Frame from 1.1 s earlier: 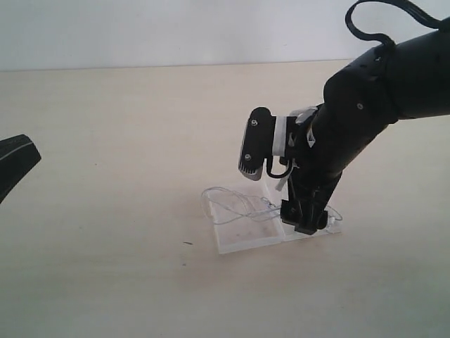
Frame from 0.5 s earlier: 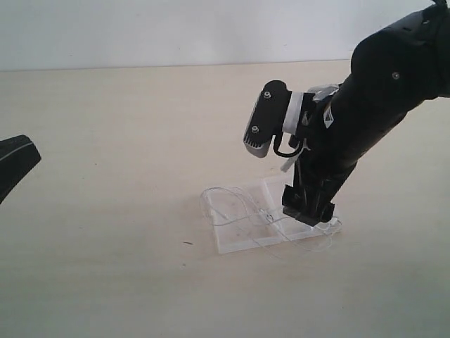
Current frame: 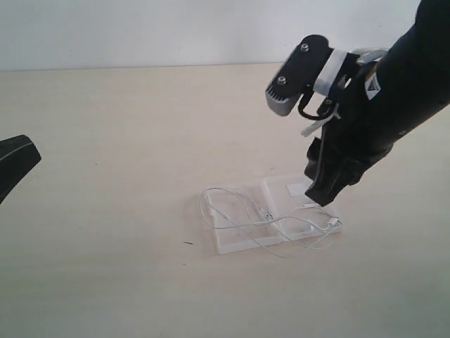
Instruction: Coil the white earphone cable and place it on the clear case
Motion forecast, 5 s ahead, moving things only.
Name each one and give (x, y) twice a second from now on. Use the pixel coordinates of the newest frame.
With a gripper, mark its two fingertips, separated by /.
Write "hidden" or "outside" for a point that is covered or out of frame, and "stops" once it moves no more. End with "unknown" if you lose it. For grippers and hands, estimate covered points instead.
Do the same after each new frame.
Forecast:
robot's left gripper: (38, 144)/(38, 145) (3, 169)/(3, 169) outside outside outside outside outside outside outside outside outside
robot's right gripper: (310, 179)/(327, 151) (360, 134)/(360, 134) (428, 168)/(428, 168) (426, 173)/(427, 173) outside outside stops

